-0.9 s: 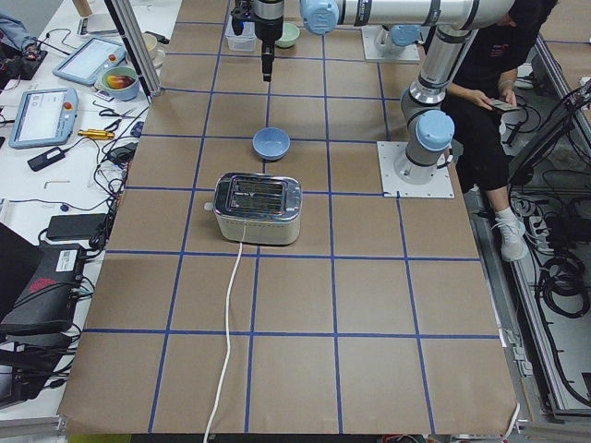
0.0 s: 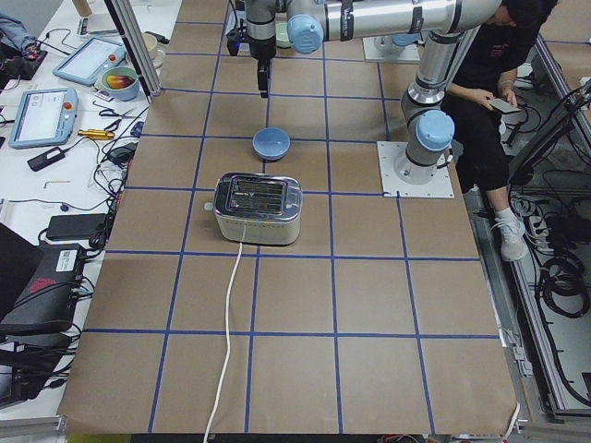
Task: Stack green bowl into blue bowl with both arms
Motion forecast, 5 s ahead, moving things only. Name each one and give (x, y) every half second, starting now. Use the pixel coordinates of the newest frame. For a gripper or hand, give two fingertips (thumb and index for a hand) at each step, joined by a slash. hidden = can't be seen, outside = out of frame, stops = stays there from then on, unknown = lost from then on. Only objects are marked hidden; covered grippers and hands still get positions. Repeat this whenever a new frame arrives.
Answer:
blue bowl: (272, 144) (272, 144) (272, 144) (270, 141) (269, 118) (269, 91) stops
left gripper: (264, 98)/(264, 93) (267, 118)/(267, 112) (270, 138)/(270, 130) (271, 136)/(271, 131) (270, 111)/(270, 107) (269, 85)/(269, 81) (268, 82)/(268, 78) (257, 75)/(258, 72) (253, 72)/(253, 68) (262, 74)/(262, 70) (265, 74)/(265, 70)
hand on the left: (493, 98)/(492, 107) (494, 98)/(494, 109) (494, 99)/(495, 110) (495, 100)/(497, 110) (495, 102)/(497, 110) (495, 102)/(497, 111) (495, 102)/(498, 111) (495, 102)/(498, 110) (495, 102)/(498, 110) (495, 104)/(497, 114) (493, 114)/(490, 128)

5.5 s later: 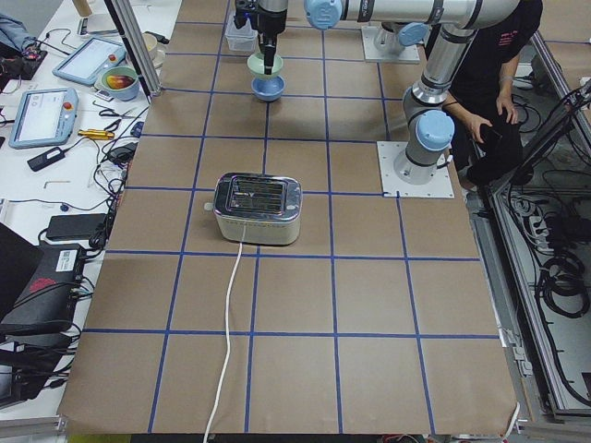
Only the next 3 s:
green bowl: (265, 66) (266, 74) (268, 83) stops
right gripper: (263, 57)/(263, 54) (264, 64)/(263, 60) (264, 72)/(263, 67) outside outside outside outside
hand on the left: (491, 125)/(483, 142) (492, 130)/(481, 145) (492, 135)/(478, 148) (495, 131)/(483, 146) (497, 129)/(487, 143) (498, 128)/(489, 138) (499, 127)/(492, 133)
hand on the right: (500, 113)/(509, 122) (493, 112)/(499, 121) (487, 110)/(489, 121) (483, 112)/(487, 120) (487, 112)/(493, 118) (498, 110)/(507, 114) (509, 109)/(521, 109)

